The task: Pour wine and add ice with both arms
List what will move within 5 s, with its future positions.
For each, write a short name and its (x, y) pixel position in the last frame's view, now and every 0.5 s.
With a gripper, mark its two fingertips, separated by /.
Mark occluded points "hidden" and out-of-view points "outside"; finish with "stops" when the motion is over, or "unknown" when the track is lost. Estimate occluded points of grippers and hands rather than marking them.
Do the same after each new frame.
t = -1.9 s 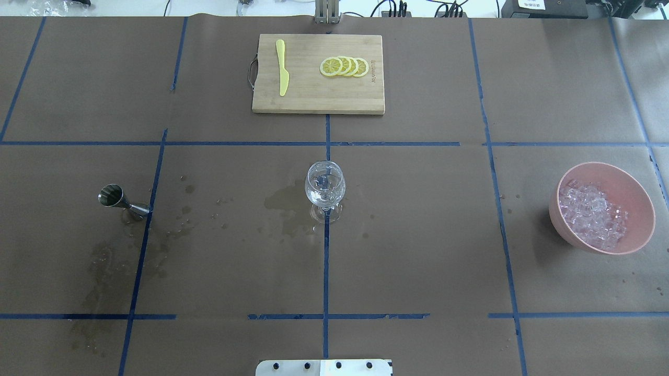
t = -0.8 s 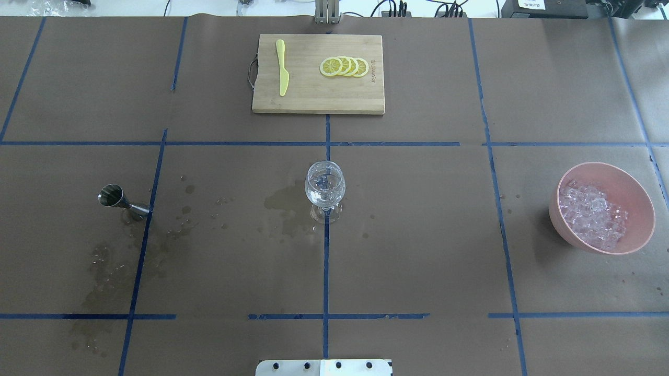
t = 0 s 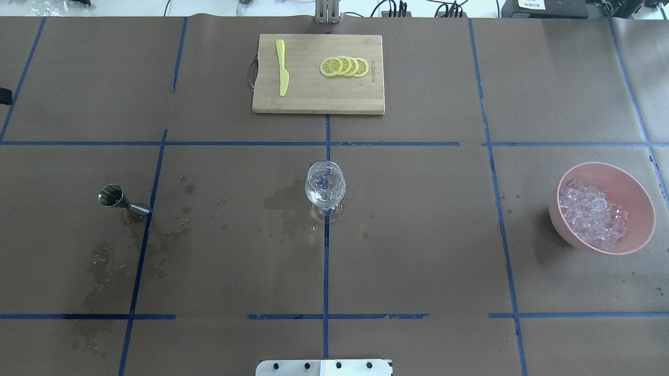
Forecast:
robot's left gripper: outside/(26, 114) (11, 167)/(56, 165) (58, 200)/(101, 196) (74, 219)/(118, 214) (87, 218)/(129, 212) (92, 213)/(134, 208) (100, 213)/(140, 207) (100, 220)/(141, 214) (97, 215)/(138, 210) (109, 209)/(147, 205) (109, 204)/(143, 200)

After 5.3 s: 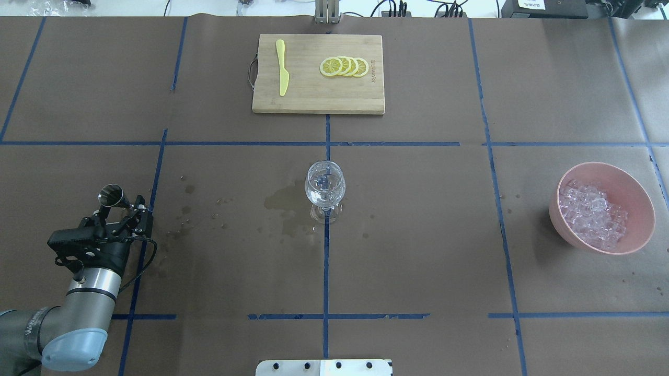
steel jigger: (123, 203) (123, 203) (124, 201) (127, 181) (130, 161) (144, 144) (184, 131) (225, 119) (254, 121) (274, 136) (288, 150)
robot's left gripper: (109, 202)/(141, 198) (114, 200)/(143, 196) (117, 198)/(140, 196) (125, 192)/(135, 191) (125, 166)/(136, 165) (150, 144)/(160, 143) (197, 127)/(208, 127) (235, 116)/(247, 118) (253, 122)/(265, 125) (268, 132)/(279, 138) (275, 145)/(285, 151)
robot's right gripper: outside outside outside outside outside outside outside outside (648, 138)/outside (626, 153)/(668, 155) (609, 163)/(651, 164)

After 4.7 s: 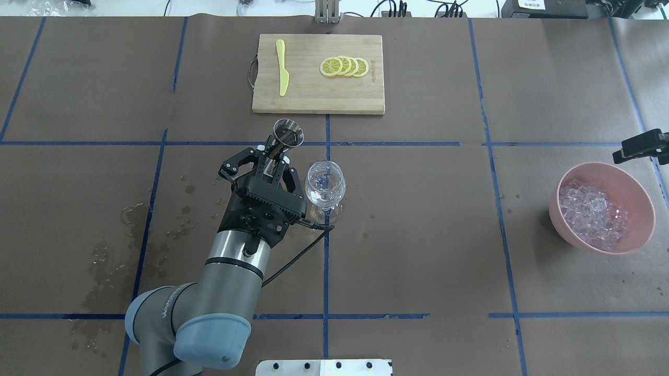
steel jigger: (282, 142) (290, 153) (291, 156) (284, 162) (278, 168) (276, 171) (274, 168) (273, 165) (273, 159) (251, 158) (181, 156)
robot's left gripper: (271, 138)/(282, 144) (277, 147)/(286, 153) (277, 144)/(284, 152) (275, 147)/(281, 154) (273, 152)/(278, 159) (275, 156)/(277, 162) (277, 156)/(278, 163) (272, 149)/(276, 156) (261, 142)/(269, 149) (240, 145)/(250, 151) (171, 144)/(181, 150)
robot's right gripper: (617, 158)/(659, 159) (608, 165)/(650, 165) (608, 165)/(650, 166) (608, 166)/(650, 166) (607, 166)/(649, 166) (607, 166)/(648, 167) (605, 165)/(647, 167) (604, 165)/(646, 166) (604, 163)/(646, 164) (606, 162)/(648, 163) (607, 168)/(650, 167)

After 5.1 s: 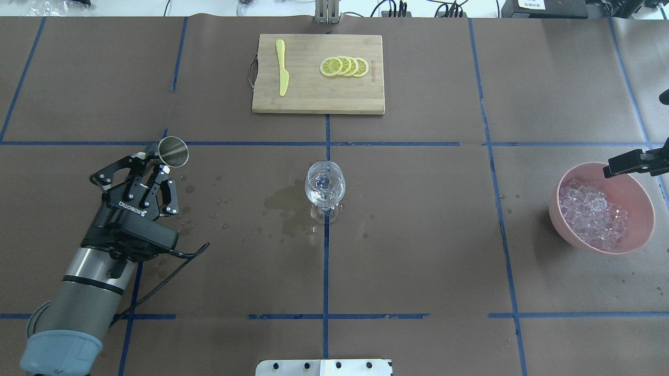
steel jigger: (164, 156) (139, 156) (114, 157) (108, 157) (108, 157) (108, 165) (104, 173) (98, 177) (91, 185) (108, 192) (112, 195)
clear ice cube: (591, 203) (591, 203) (591, 203) (591, 203) (593, 203) (594, 197) (597, 191) (598, 186) (600, 174) (597, 166) (589, 156)
robot's left gripper: (154, 143)/(165, 150) (109, 144)/(121, 150) (102, 144)/(114, 150) (101, 144)/(113, 150) (101, 145)/(113, 151) (107, 154)/(119, 160) (109, 169)/(120, 173) (99, 175)/(109, 177) (100, 182)/(110, 183) (115, 189)/(125, 190) (118, 194)/(128, 195)
robot's right gripper: (606, 173)/(649, 171) (592, 195)/(632, 194) (586, 203)/(623, 202) (589, 202)/(605, 201) (594, 201)/(603, 201) (593, 195)/(603, 195) (596, 188)/(605, 188) (600, 177)/(609, 177) (601, 170)/(610, 170) (597, 161)/(607, 162) (590, 152)/(599, 152)

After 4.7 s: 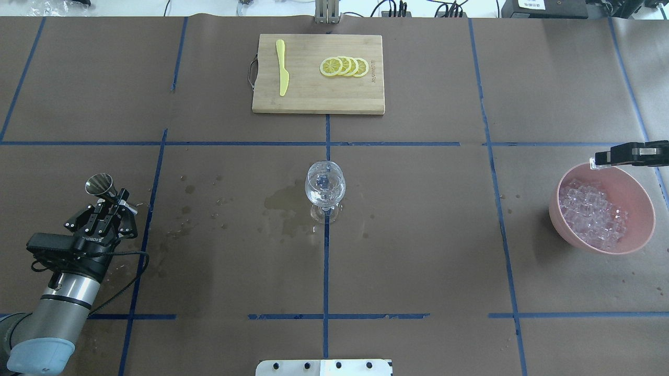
steel jigger: (110, 193) (114, 196) (117, 198) (117, 199) (118, 202) (121, 209) stops
clear ice cube: (596, 163) (584, 152) (577, 144) (574, 142) (565, 139) (546, 136) (523, 137) (499, 138) (488, 139) (483, 142) (454, 141)
robot's left gripper: (117, 191)/(126, 192) (119, 195)/(129, 196) (125, 195)/(134, 196) (124, 197)/(133, 197) (121, 197)/(136, 198) (118, 196)/(137, 198) (105, 200)/(145, 204) (92, 204)/(132, 210) (99, 210)/(137, 218) (98, 221)/(135, 232) (91, 252)/(124, 265)
robot's right gripper: (595, 157)/(604, 157) (586, 148)/(595, 148) (578, 140)/(587, 141) (576, 138)/(585, 139) (569, 133)/(578, 134) (547, 130)/(556, 131) (517, 134)/(525, 136) (491, 133)/(500, 135) (486, 134)/(495, 136) (483, 137)/(492, 138) (464, 134)/(473, 136)

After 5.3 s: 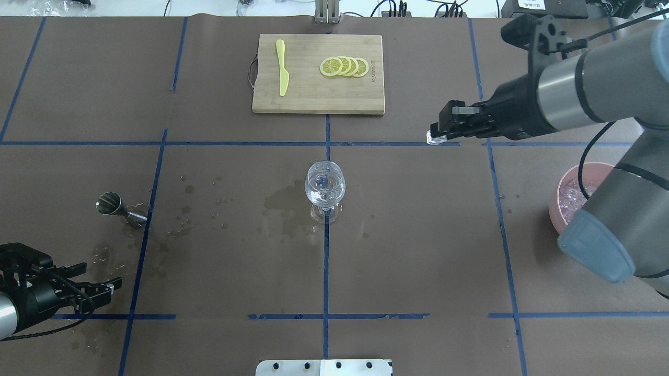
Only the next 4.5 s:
clear ice cube: (434, 138) (381, 161) (342, 174) (325, 170) (325, 181) stops
robot's left gripper: (88, 266)/(120, 280) (77, 270)/(113, 281) (64, 263)/(101, 272) (58, 258)/(96, 266) (55, 257)/(93, 264) (49, 262)/(89, 267) (41, 244)/(83, 250) (2, 152)/(52, 165) outside/(29, 97) outside
robot's right gripper: (436, 132)/(446, 134) (380, 152)/(391, 154) (340, 168)/(350, 170) (320, 166)/(331, 167) (314, 165)/(333, 167) (309, 156)/(354, 162) (338, 139)/(384, 144) (394, 116)/(439, 113) (473, 94)/(515, 83) (577, 86)/(613, 74)

